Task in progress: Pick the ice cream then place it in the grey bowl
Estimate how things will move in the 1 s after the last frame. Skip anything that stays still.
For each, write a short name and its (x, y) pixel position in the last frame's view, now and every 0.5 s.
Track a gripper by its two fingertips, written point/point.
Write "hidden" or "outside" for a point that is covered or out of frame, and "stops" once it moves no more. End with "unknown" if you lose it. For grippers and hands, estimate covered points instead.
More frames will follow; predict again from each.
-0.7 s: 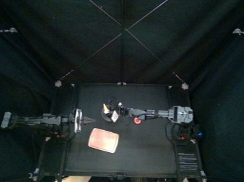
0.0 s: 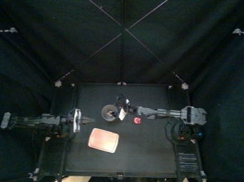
right gripper: (108, 112)/(114, 105) (129, 119)/(131, 110) (148, 132)/(147, 121)

